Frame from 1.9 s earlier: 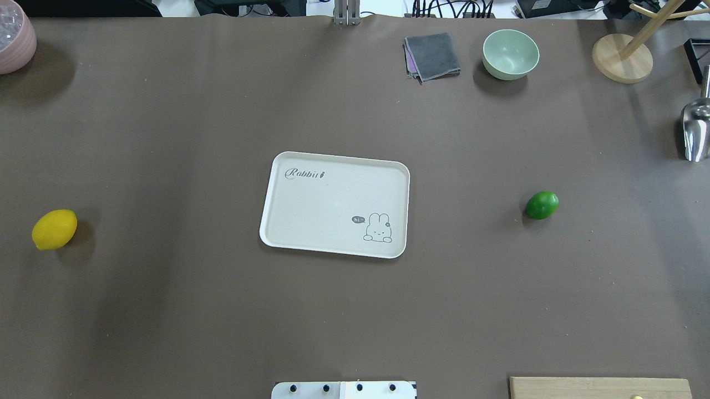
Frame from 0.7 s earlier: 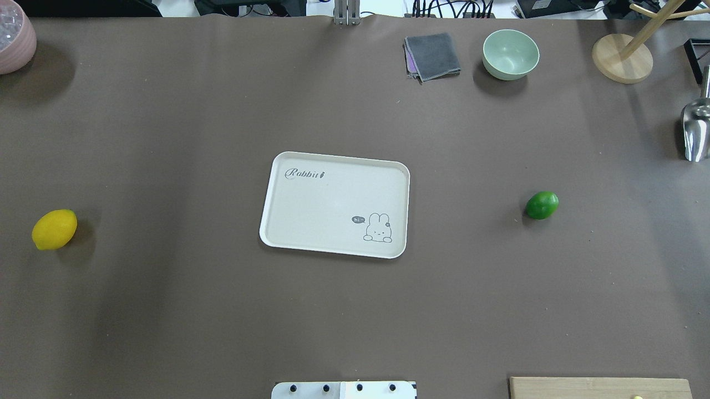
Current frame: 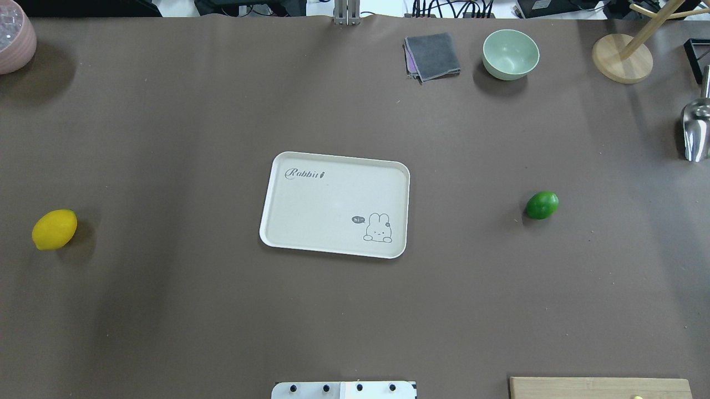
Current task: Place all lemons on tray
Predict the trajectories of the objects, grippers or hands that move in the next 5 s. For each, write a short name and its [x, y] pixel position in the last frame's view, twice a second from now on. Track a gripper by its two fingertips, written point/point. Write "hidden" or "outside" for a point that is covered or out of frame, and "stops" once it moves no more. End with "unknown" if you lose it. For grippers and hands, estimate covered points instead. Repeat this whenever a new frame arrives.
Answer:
robot's right gripper: outside outside outside outside outside outside outside outside [630, 154]/[667, 155] [563, 175]/[603, 184] [534, 195]/[574, 207]

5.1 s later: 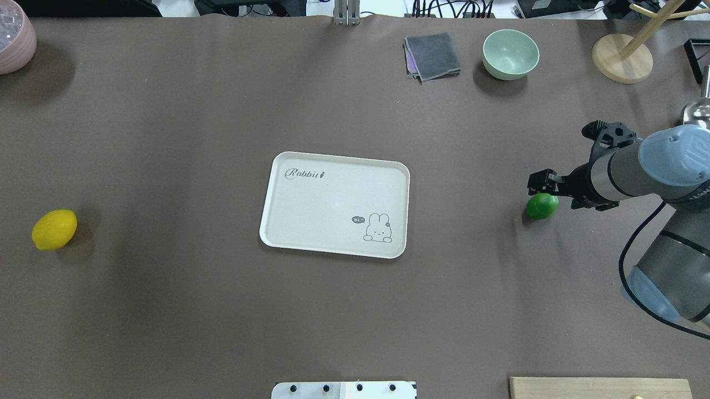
green lemon: [541, 205] [539, 204] [535, 202] [511, 181] [467, 173] [415, 178] [389, 183] [384, 182] [380, 184] stops
robot's left gripper: outside outside outside outside outside outside/[28, 139] [21, 149]/[52, 163] [40, 185]/[70, 199] [36, 202]/[68, 216] [36, 221]/[66, 236] [43, 229]/[73, 242]
robot's right gripper: [533, 197]/[572, 209] [524, 202]/[563, 214] [524, 197]/[549, 205] [509, 171]/[531, 181] [448, 166]/[471, 173] [402, 170]/[425, 177] [377, 177]/[401, 182] [374, 175]/[397, 181] [367, 178]/[390, 184] stops

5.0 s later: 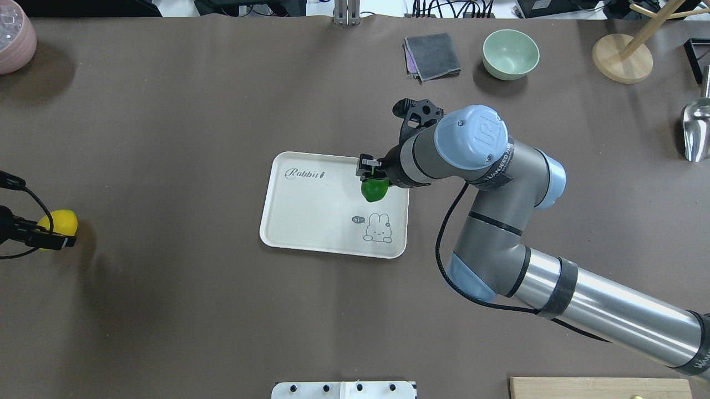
yellow lemon: [57, 229] [69, 228] [137, 203] [226, 187] [290, 188] [313, 206] stops
green lemon: [375, 186] [373, 190] [372, 195] [371, 200] stops
robot's left gripper: [43, 229]/[73, 242] [57, 229]/[79, 237] [131, 192]/[154, 191] [214, 172]/[238, 167] [286, 193]/[314, 187] [301, 210]/[328, 206] [276, 182]/[315, 179] [203, 142]/[245, 151] [80, 130]/[124, 145] outside outside
robot's right gripper: [364, 180]/[387, 186] [361, 184]/[385, 189] [364, 187]/[387, 192] [363, 196]/[386, 200] [352, 181]/[391, 190] [372, 149]/[411, 160] [414, 129]/[454, 136] [490, 122]/[528, 117] [569, 114]/[606, 103] [679, 125]/outside outside

